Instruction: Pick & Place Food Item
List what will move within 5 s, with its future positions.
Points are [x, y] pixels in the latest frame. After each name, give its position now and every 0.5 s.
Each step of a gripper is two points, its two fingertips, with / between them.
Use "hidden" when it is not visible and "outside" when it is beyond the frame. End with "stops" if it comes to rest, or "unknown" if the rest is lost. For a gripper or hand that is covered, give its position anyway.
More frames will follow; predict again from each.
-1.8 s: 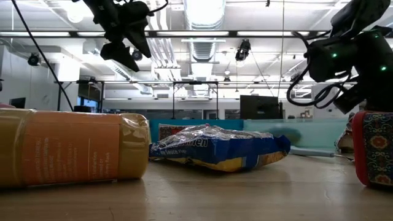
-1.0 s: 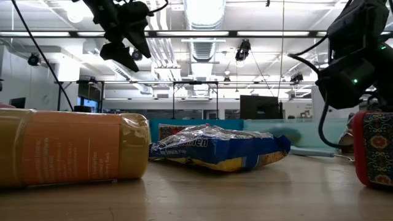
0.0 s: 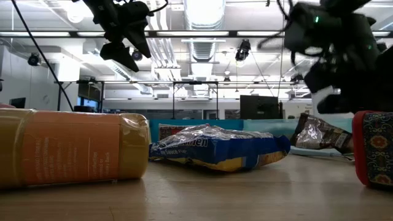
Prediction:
brown foil snack packet: [324, 134] [324, 134] [324, 134] [324, 134] [320, 134] [311, 134] stops
wooden-handled fork: hidden hidden hidden hidden [366, 154] [367, 152] [349, 118] [308, 83] [264, 73] [245, 71] [232, 67]
robot's left gripper: [138, 71]/[149, 57] [138, 71]/[149, 57] [138, 71]/[149, 57] [138, 71]/[149, 57] [137, 71]/[149, 57] [137, 71]/[149, 57] [137, 71]/[149, 57] [145, 68]/[162, 47] [177, 62]/[193, 35] [189, 64]/[204, 37] [189, 59]/[203, 33]
robot's right gripper: outside/[388, 140] outside/[385, 124] outside/[366, 135] outside/[375, 147] outside/[391, 161] outside [370, 116]/[368, 117] [305, 87]/[304, 87] [262, 78]/[262, 79] [243, 74]/[243, 75] [234, 70]/[234, 70]

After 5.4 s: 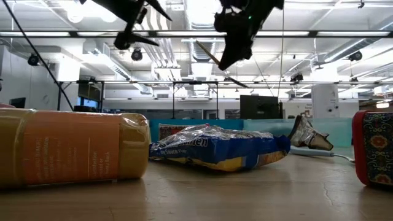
wooden-handled fork: [221, 65] [202, 82] [201, 107] [208, 121] hidden hidden hidden hidden hidden hidden hidden
blue plastic bin: [196, 133] [196, 133] [196, 133] [199, 133] [204, 133] stops
robot's left gripper: [158, 45]/[171, 20] [148, 26]/outside [138, 28]/[147, 1] [138, 29]/[147, 2] [138, 29]/[147, 2] [138, 29]/[147, 2] [138, 29]/[148, 2] [138, 29]/[148, 2] [138, 29]/[148, 3] [137, 36]/[146, 10] [138, 40]/[147, 15]
robot's right gripper: [220, 70]/[220, 70] [203, 88]/[203, 88] [203, 110]/[203, 111] [211, 125]/[211, 126] [218, 138]/[218, 138] [216, 139]/[216, 139] [217, 139]/[216, 139] [217, 139]/[217, 140] [217, 112]/[218, 114] [254, 86]/[259, 89] [291, 98]/[300, 101]

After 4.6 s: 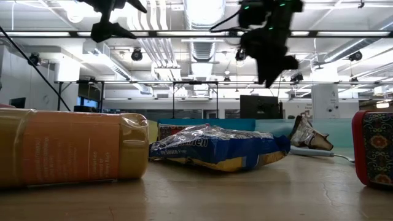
brown foil snack packet: [310, 134] [310, 134] [310, 133] [304, 128] [297, 123] [290, 118] [259, 76] [227, 35] [215, 21] [208, 15] [207, 15]
robot's left gripper: [136, 39]/[146, 14] [138, 40]/[147, 15] [138, 39]/[147, 13] [138, 39]/[147, 13] [138, 39]/[146, 13] [138, 33]/[143, 3] [147, 32]/outside [163, 26]/outside [177, 25]/outside [184, 29]/outside [187, 11]/[187, 8]
robot's right gripper: [261, 84]/[267, 88] [294, 102]/[304, 104] [301, 116]/[311, 118] [303, 131]/[313, 132] [305, 137]/[310, 137] [285, 118]/[286, 118] [243, 42]/[243, 43] [219, 19]/[219, 21] [208, 17]/[208, 19] [200, 8]/[200, 9] [201, 7]/[200, 9]

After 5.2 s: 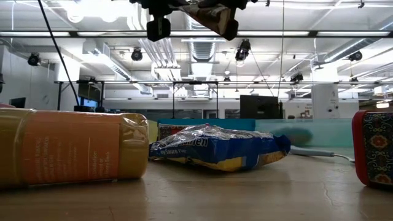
brown foil snack packet: [207, 15] [196, 18] [178, 36] [160, 55] [142, 74] [135, 90] [137, 103] [139, 108] [138, 110] [137, 111] [136, 113]
robot's left gripper: [186, 7]/[186, 7] [180, 7]/[180, 7] [167, 14]/[167, 14] [150, 40]/[150, 40] [138, 59]/[138, 59] [139, 73]/[139, 73] [137, 87]/[137, 87] [136, 95]/[136, 95] [136, 86]/[136, 86] [134, 90]/[134, 90] [137, 97]/[137, 96]
robot's right gripper: [201, 7]/[201, 8] [203, 5]/[202, 14] outside/[204, 22] [225, 11]/[227, 29] [254, 10]/[258, 25] [274, 26]/[279, 40] [278, 29]/[284, 44] stops

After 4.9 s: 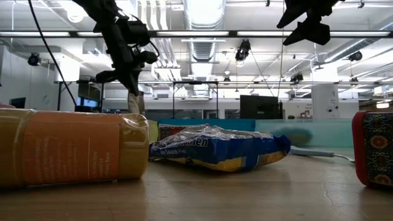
brown foil snack packet: [136, 112] [136, 117] [136, 119] [136, 120] [134, 122] stops
robot's left gripper: [136, 96]/[136, 96] [136, 101]/[136, 101] [136, 103]/[137, 103] [136, 103]/[136, 103] [133, 108]/[133, 108] [133, 107]/[135, 106] [131, 108]/[137, 105] [129, 109]/[140, 104] [128, 95]/[141, 88] [131, 71]/[140, 60] [142, 48]/[148, 33]
robot's right gripper: [278, 29]/[283, 44] [278, 28]/[283, 44] [278, 28]/[283, 44] [278, 28]/[283, 44] [278, 29]/[283, 44] [278, 29]/[283, 44] [278, 29]/[283, 44] [279, 29]/[283, 44] [279, 29]/[283, 44] [269, 41]/[273, 53] [243, 68]/[243, 72]

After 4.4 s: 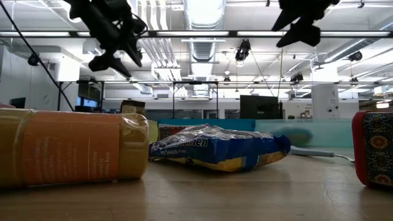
metal spoon: hidden hidden hidden hidden hidden hidden hidden [234, 107] [226, 71] [208, 84] [204, 107]
robot's left gripper: [131, 76]/[141, 66] [140, 52]/[147, 38] [145, 34]/[148, 17] [145, 34]/[148, 17] [143, 36]/[146, 20] [140, 38]/[144, 22] [140, 39]/[143, 23] [140, 39]/[144, 23] [140, 40]/[144, 24] stops
robot's right gripper: [272, 33]/[276, 47] [245, 59]/[245, 64] [242, 86]/[242, 91] [234, 110]/[235, 111] [219, 135]/[220, 134] [223, 154]/[224, 151] [225, 146]/[225, 146] [229, 102]/[229, 102] [215, 67]/[215, 67] [199, 83]/[199, 83] [197, 110]/[197, 110]

